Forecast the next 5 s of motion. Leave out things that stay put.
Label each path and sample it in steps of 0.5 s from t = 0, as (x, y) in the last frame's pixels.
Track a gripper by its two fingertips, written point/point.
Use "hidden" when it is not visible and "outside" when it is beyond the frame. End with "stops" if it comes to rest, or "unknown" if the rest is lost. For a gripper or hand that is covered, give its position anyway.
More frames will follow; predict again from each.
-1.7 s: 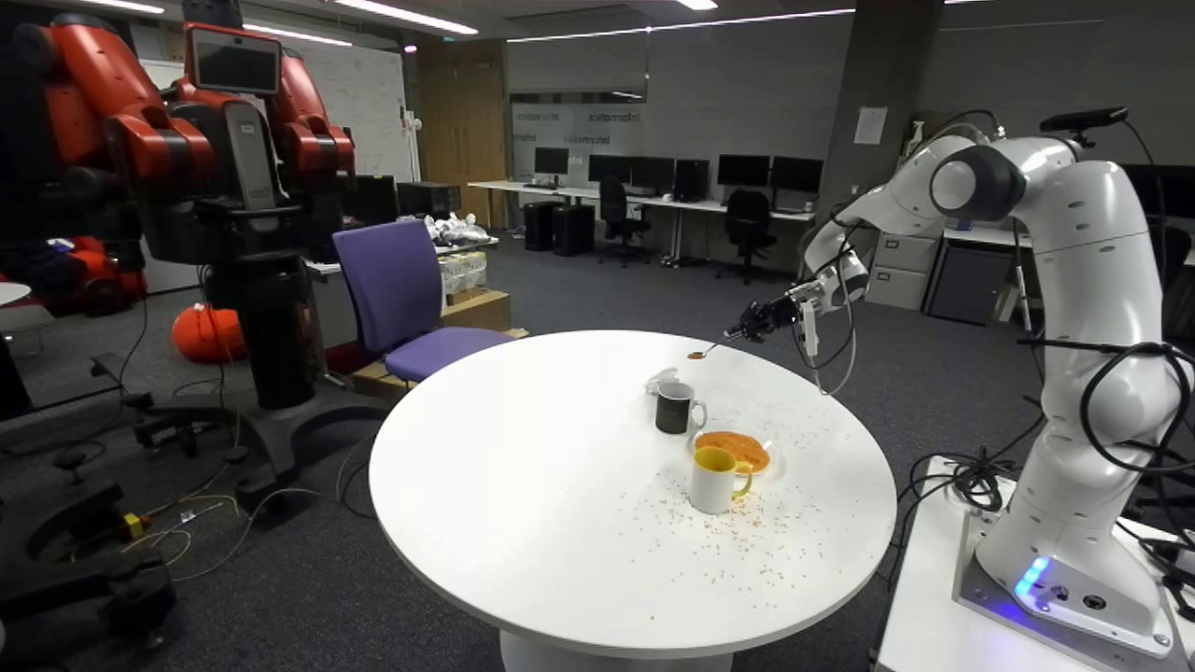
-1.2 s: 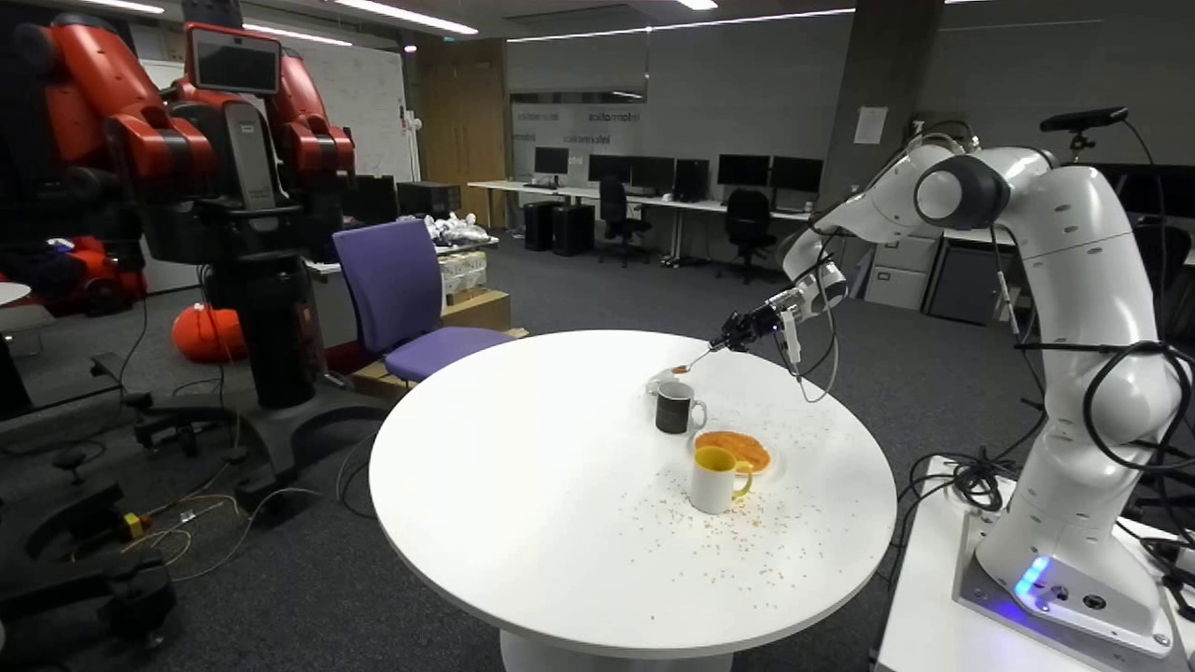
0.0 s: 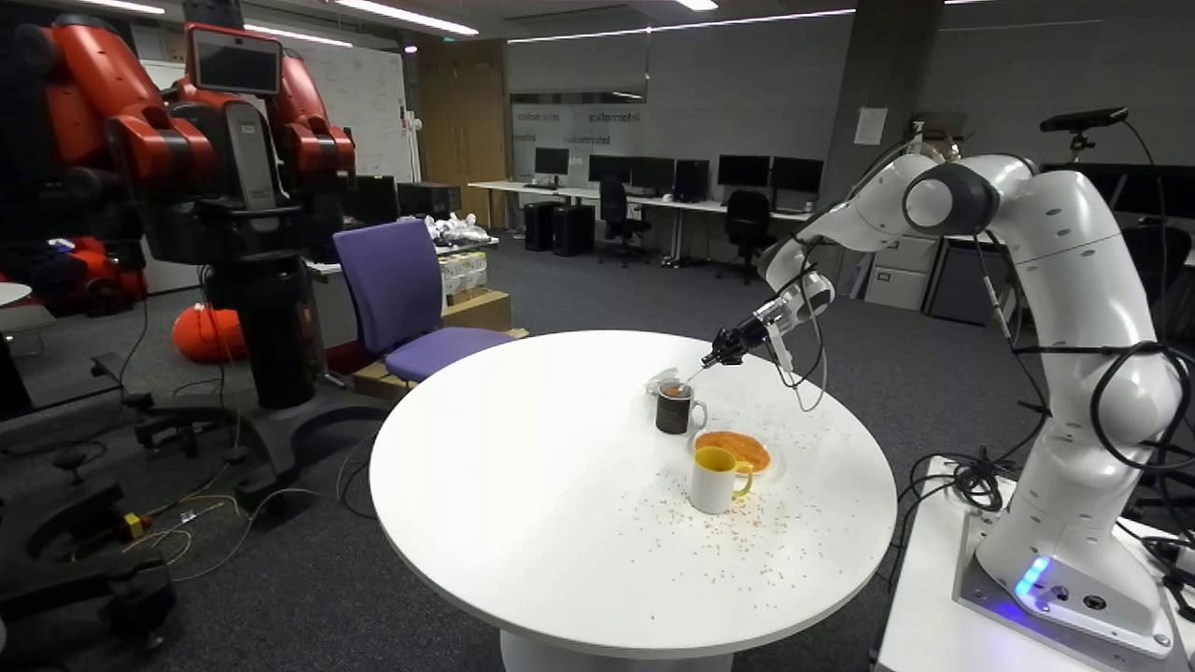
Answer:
metal spoon: (689, 379) (688, 383) (685, 385) (684, 380) (682, 376) (684, 378) (688, 375) (697, 353) (710, 340) (752, 368) (779, 376)
gripper: (703, 367)/(702, 367) (701, 373)/(701, 372) (699, 372)/(698, 372) (696, 366)/(696, 366) (690, 357)/(690, 356) (693, 362)/(693, 362) (692, 362)/(691, 362) (700, 338)/(700, 339) (711, 327)/(711, 327) (755, 350)/(755, 350) (786, 360)/(785, 360)

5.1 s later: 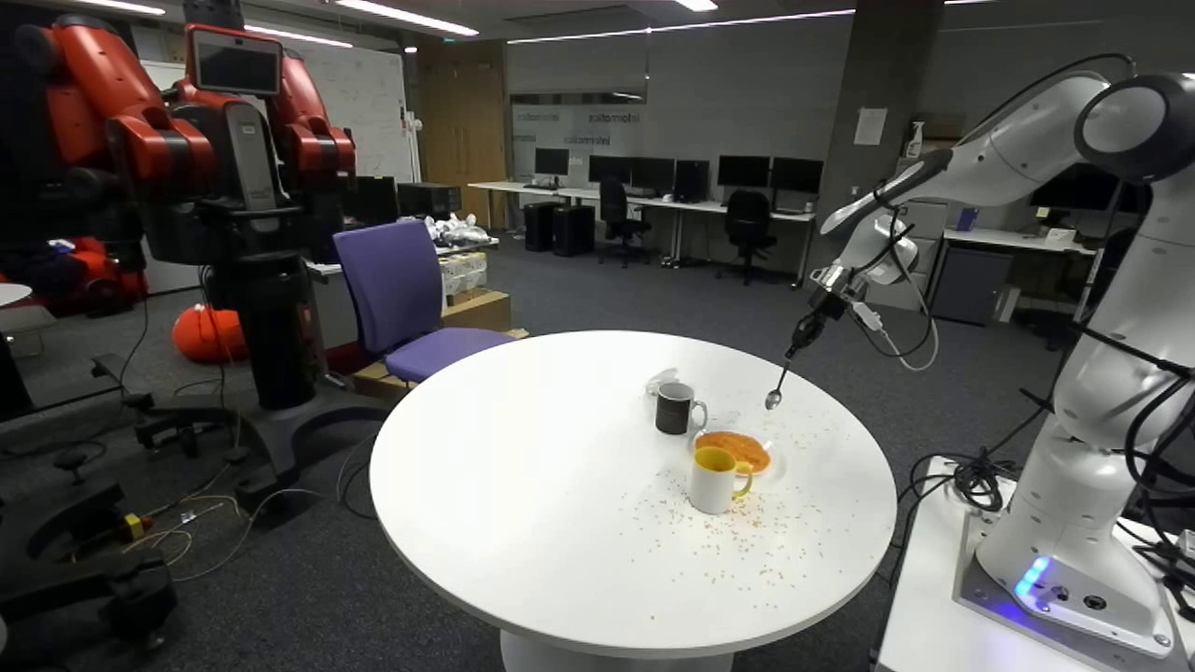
metal spoon: (782, 377) (777, 385) (771, 399) (762, 408) (754, 418) (752, 428) (749, 432) (753, 432) (753, 435) stops
gripper: (787, 360)/(787, 360) (785, 370)/(785, 370) (781, 384)/(780, 384) (773, 395)/(773, 395) (765, 404)/(765, 404) (762, 416)/(761, 416) (762, 419)/(755, 413) (767, 418)/(754, 405) (768, 418)/(754, 404) (776, 425)/(762, 414) (786, 423)/(773, 419)

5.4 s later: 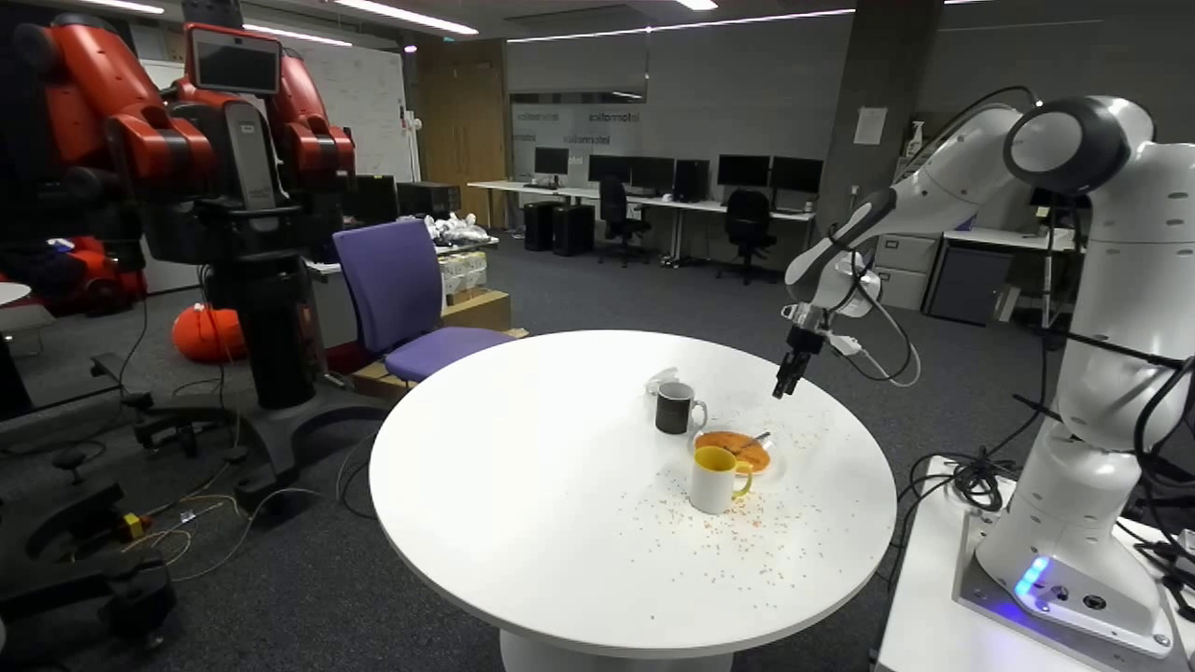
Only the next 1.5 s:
gripper: (787, 394)/(777, 398) (782, 348)/(781, 365) (786, 301)/(786, 319) (790, 295)/(790, 313)

